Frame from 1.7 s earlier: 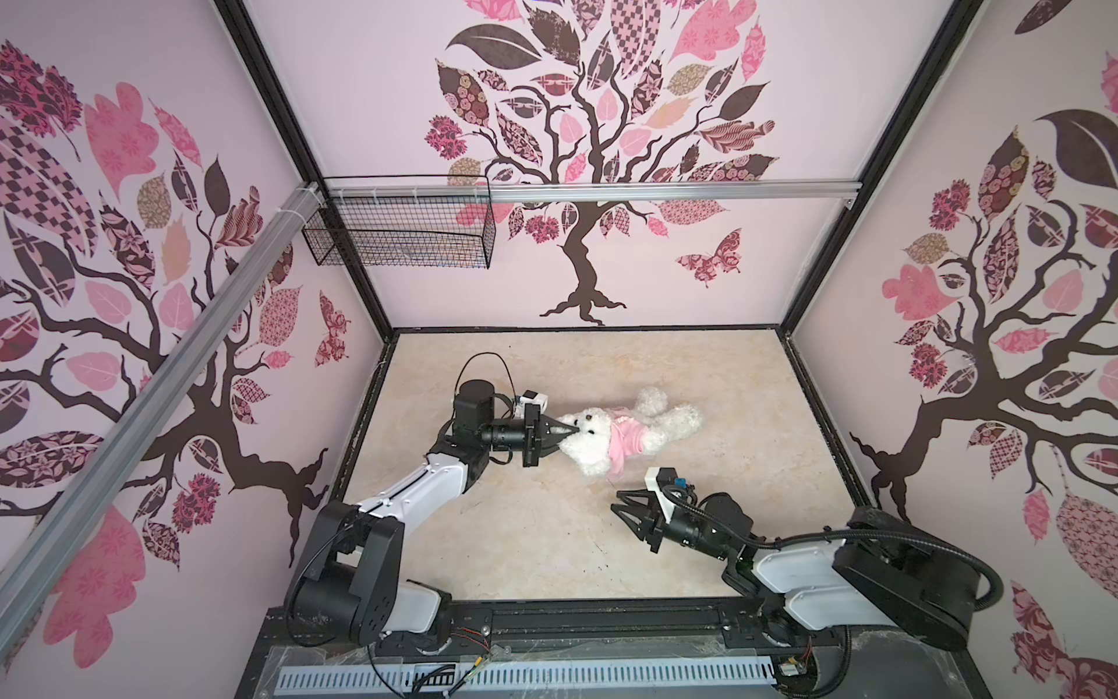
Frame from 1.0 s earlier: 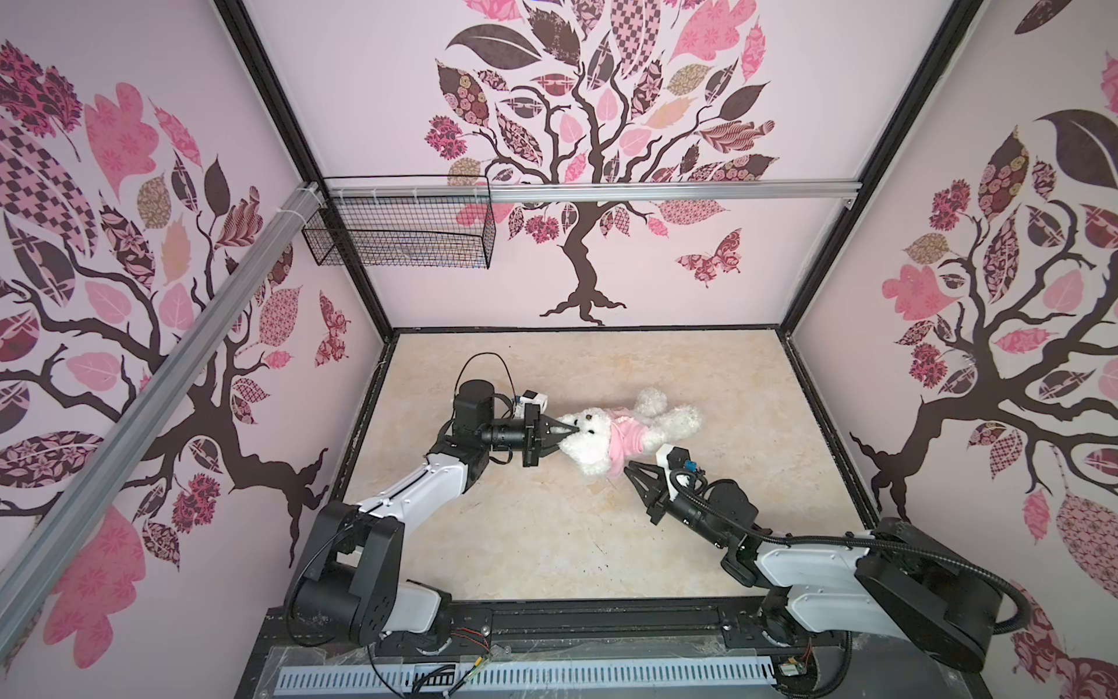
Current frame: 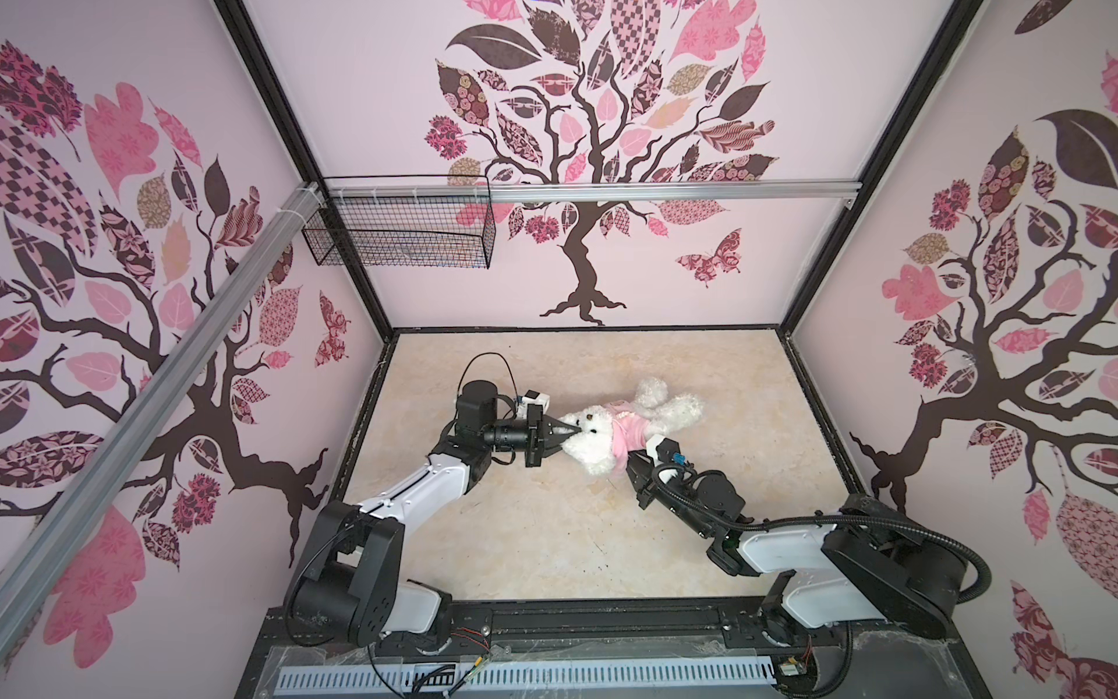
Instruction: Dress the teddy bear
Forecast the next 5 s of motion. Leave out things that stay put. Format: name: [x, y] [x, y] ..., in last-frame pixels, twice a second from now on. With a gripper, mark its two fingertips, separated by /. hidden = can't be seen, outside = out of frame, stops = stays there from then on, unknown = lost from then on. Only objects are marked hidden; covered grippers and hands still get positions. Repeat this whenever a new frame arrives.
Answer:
white teddy bear: [627, 426] [626, 427] [625, 428] [620, 438] [618, 444] [606, 446] [602, 459] [615, 482] [617, 483] stops
pink teddy shirt: [627, 433] [624, 436] [620, 439] [621, 447] [632, 446] [618, 447] [611, 459] [624, 484] stops
robot's left gripper: [582, 436]/[582, 435] [581, 437]/[582, 436] [572, 450]/[573, 449] [561, 464]/[562, 463] [557, 466]/[558, 466] [557, 455]/[559, 455] [572, 479]/[574, 480] [567, 487]/[585, 491] [569, 489]/[592, 480] [584, 478]/[585, 478] [581, 473]/[583, 474]
robot's right gripper: [617, 454]/[624, 447] [618, 443]/[619, 442] [643, 444]/[644, 444] [657, 448]/[658, 448] [684, 440]/[684, 440] [669, 457]/[678, 455] [645, 446]/[655, 444] [636, 479]/[640, 478] [639, 487]/[643, 487] [657, 468]/[667, 467] [648, 465]/[655, 466]

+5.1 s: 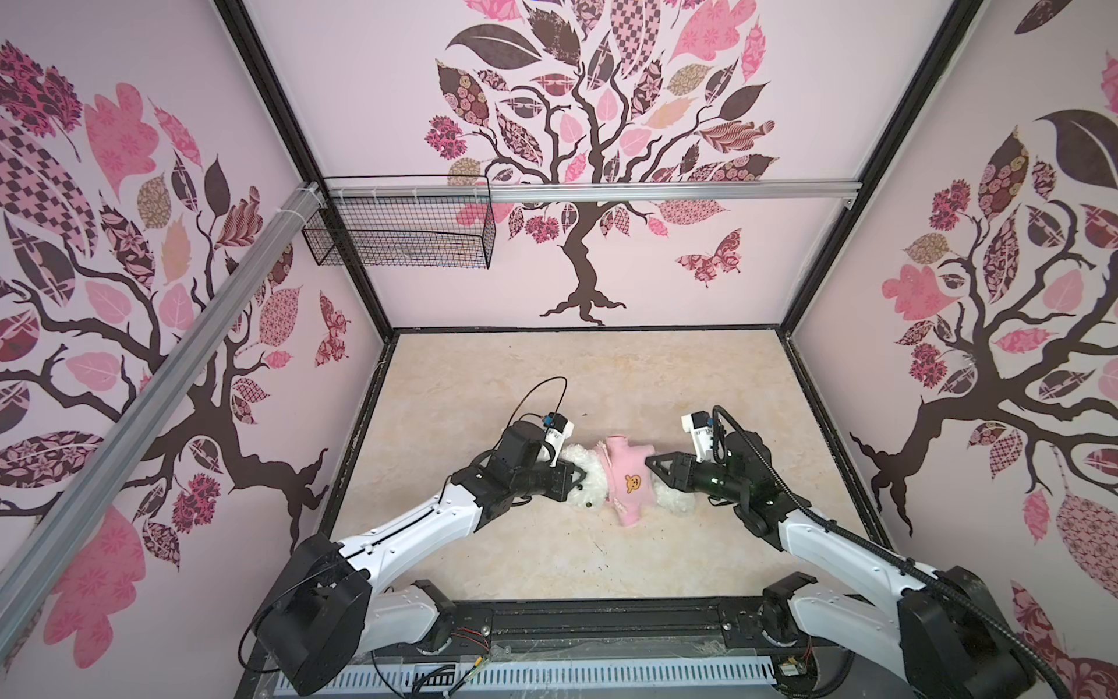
white teddy bear: [625, 479] [621, 481] [617, 483] [609, 481] [612, 478] [611, 473] [608, 463] [611, 454] [606, 453] [599, 454] [572, 445]
pink teddy shirt: [629, 479] [627, 481] [625, 483] [620, 481] [625, 475] [628, 471] [624, 463] [623, 453] [617, 453] [599, 460] [577, 449]
robot's left gripper: [581, 473]/[583, 474] [573, 468]/[575, 468] [567, 471]/[569, 470] [552, 473]/[554, 472] [570, 477]/[571, 475] [561, 468]/[580, 457] [549, 439]/[584, 449] [614, 464]/[622, 507] [638, 449]/[638, 479] [616, 443]/[616, 445] [584, 418]/[585, 421]
robot's right gripper: [646, 460]/[653, 461] [649, 454]/[650, 454] [656, 468]/[657, 468] [665, 459]/[666, 459] [644, 462]/[648, 462] [644, 459]/[656, 455] [626, 441]/[634, 441] [628, 437]/[634, 440] [629, 436]/[634, 439] [659, 416]/[667, 418] [630, 466]/[644, 442]

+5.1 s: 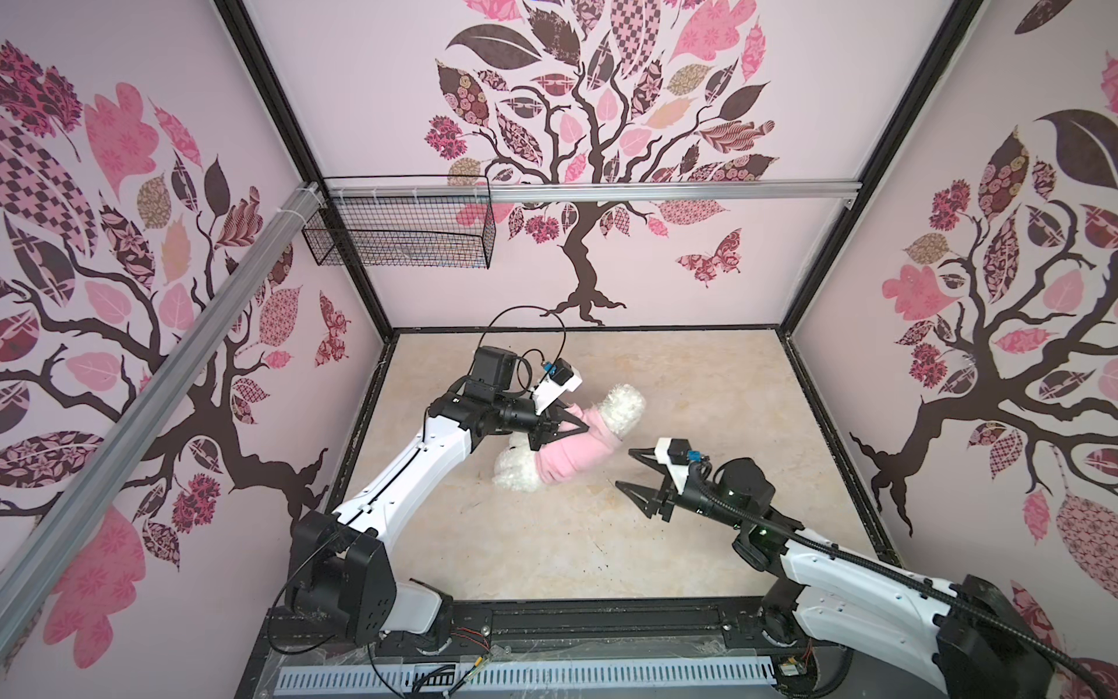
white teddy bear: [566, 444] [571, 465] [574, 475] [576, 485] [578, 495] [582, 497] [582, 498] [584, 497] [584, 489] [579, 478] [576, 495]
pink teddy shirt: [573, 447] [578, 468] [576, 479] [575, 489] [573, 500] [576, 502] [577, 502] [581, 502] [585, 493] [584, 482] [586, 496]
robot's left gripper: [584, 423]/[585, 425] [593, 450]/[593, 452] [599, 461]/[600, 464] [583, 452]/[588, 477] [562, 475]/[562, 476] [564, 486]/[564, 487] [570, 484]/[572, 499] [582, 510]/[582, 516] [582, 479]/[582, 480] [579, 470]/[579, 471] [586, 485]/[586, 487]
robot's right gripper: [617, 482]/[630, 452] [606, 487]/[622, 447] [596, 493]/[604, 462] [600, 486]/[602, 481] [598, 499]/[599, 494] [600, 502]/[601, 497] [601, 502]/[602, 497] [600, 499]/[602, 495] [616, 493]/[625, 481] [624, 501]/[638, 480] [600, 478]/[613, 458]

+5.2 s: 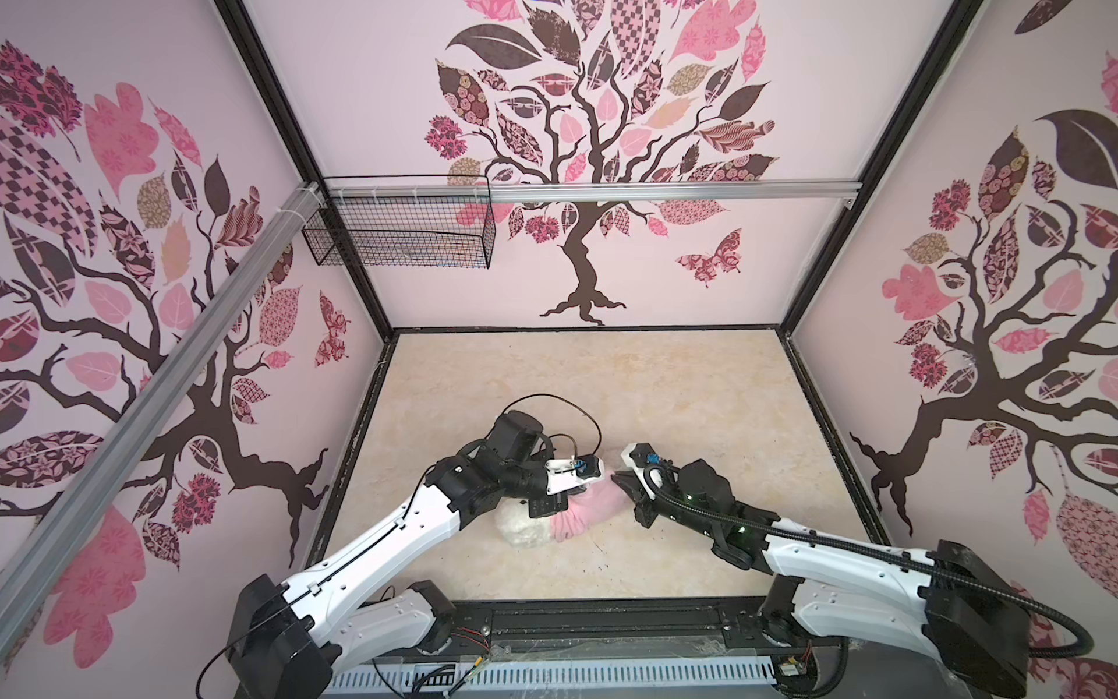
white teddy bear: [571, 503] [573, 495] [578, 502] [584, 506] [582, 488] [584, 486] [588, 492] [592, 509] [592, 508] [596, 506] [604, 502]
pink teddy shirt: [587, 502] [589, 496] [591, 502] [592, 507] [588, 493] [593, 491] [595, 496] [599, 512] [600, 512] [606, 507] [610, 507]
robot's left gripper: [585, 488]/[585, 489] [581, 470]/[581, 471] [587, 474]/[588, 475] [598, 487]/[599, 488] [598, 466]/[598, 467] [592, 467]/[592, 467] [605, 474]/[605, 474] [605, 469]/[614, 479] [605, 483]/[613, 493] [612, 482]/[612, 482] [621, 480]/[622, 481]
robot's right gripper: [613, 476]/[615, 474] [621, 481]/[621, 481] [606, 486]/[623, 458] [584, 499]/[598, 472] [586, 490]/[599, 470] [588, 499]/[605, 474] [597, 489]/[606, 476] [602, 505]/[604, 501] [602, 505]/[603, 502] [598, 510]/[611, 482] [599, 487]/[608, 473]

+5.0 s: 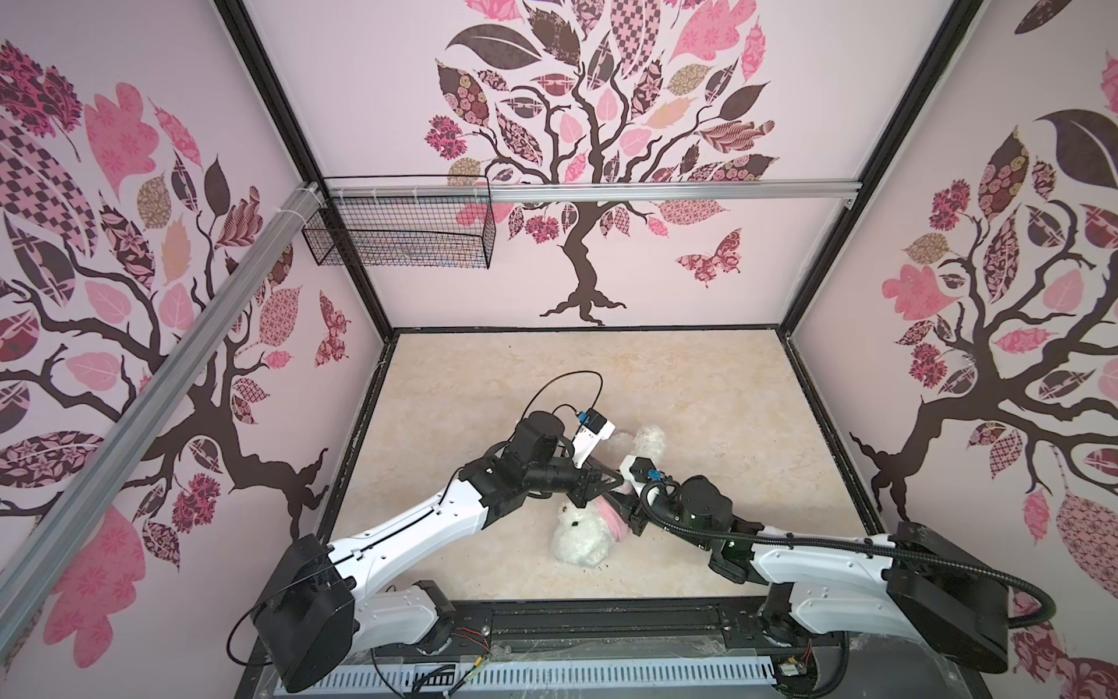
white teddy bear: [604, 502] [601, 505] [598, 500] [596, 490] [594, 479] [597, 478] [602, 478] [603, 474] [597, 485] [595, 498] [594, 501]
pink teddy shirt: [610, 507] [608, 508] [606, 500] [603, 486] [600, 471] [603, 466] [608, 463] [610, 459] [603, 475] [599, 492] [597, 495]
robot's left gripper: [621, 480]/[622, 481] [617, 483]/[618, 483] [599, 455]/[600, 456] [608, 460]/[615, 466] [592, 446]/[614, 461] [549, 474]/[578, 467] [582, 476]/[607, 475] [596, 464]/[602, 465] [578, 489]/[581, 495] [567, 449]/[583, 472] [594, 493]/[612, 526]
robot's right gripper: [598, 487]/[608, 472] [598, 498]/[608, 483] [598, 478]/[619, 453] [653, 435]/[681, 424] [611, 430]/[623, 424] [624, 495]/[629, 494] [623, 492]/[627, 491] [631, 469]/[643, 462] [638, 445]/[658, 430] [638, 496]/[648, 492] [630, 503]/[639, 502]

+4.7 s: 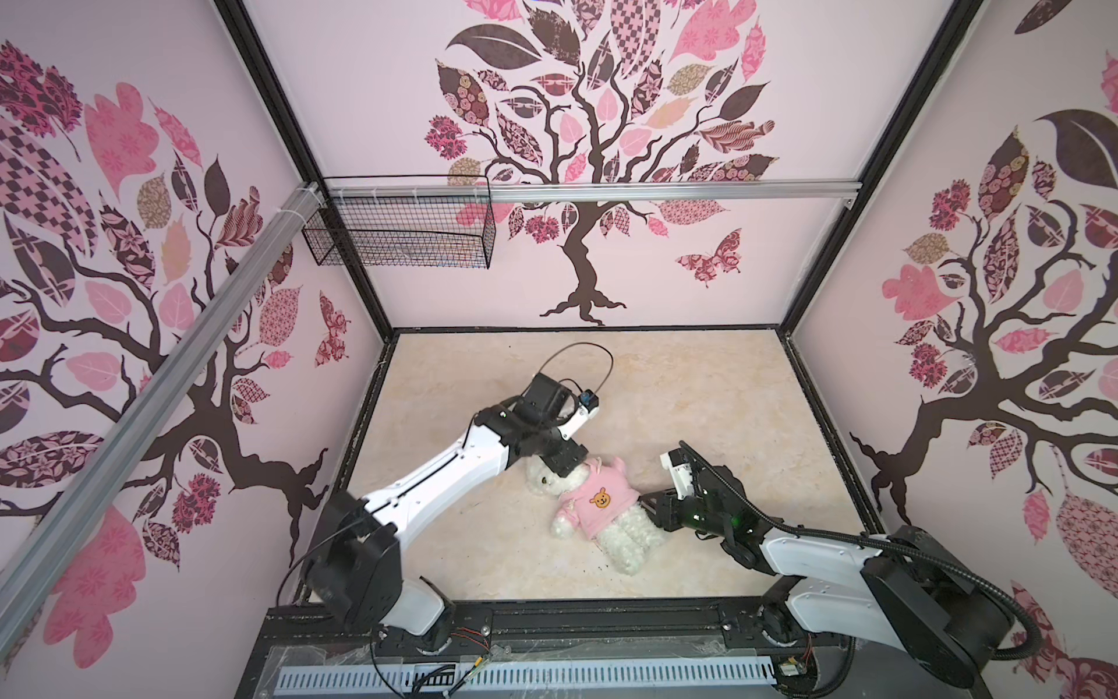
white teddy bear: [594, 503] [594, 500] [594, 498] [593, 500] [589, 501] [590, 498] [592, 496] [595, 495] [602, 490] [601, 477] [584, 497]
pink teddy shirt: [597, 498] [597, 493] [595, 491] [596, 494] [598, 496] [598, 491] [599, 487] [601, 484] [609, 481] [610, 472] [597, 491]
robot's left gripper: [560, 434]/[583, 459] [599, 495]/[615, 527] [601, 498]/[608, 510] [595, 497]/[595, 498] [599, 498]/[600, 499] [604, 509]/[605, 510] [607, 514]/[608, 515] [610, 517]/[611, 518] [619, 522]/[619, 523] [603, 494]/[620, 520] [560, 449]/[585, 496]
robot's right gripper: [634, 501]/[643, 499] [631, 504]/[639, 502] [630, 502]/[641, 499] [618, 504]/[636, 486] [606, 514]/[628, 482] [601, 496]/[626, 471] [610, 476]/[631, 463] [617, 474]/[630, 470] [625, 475]/[630, 475] [620, 465]/[622, 462] [606, 487]/[606, 482]

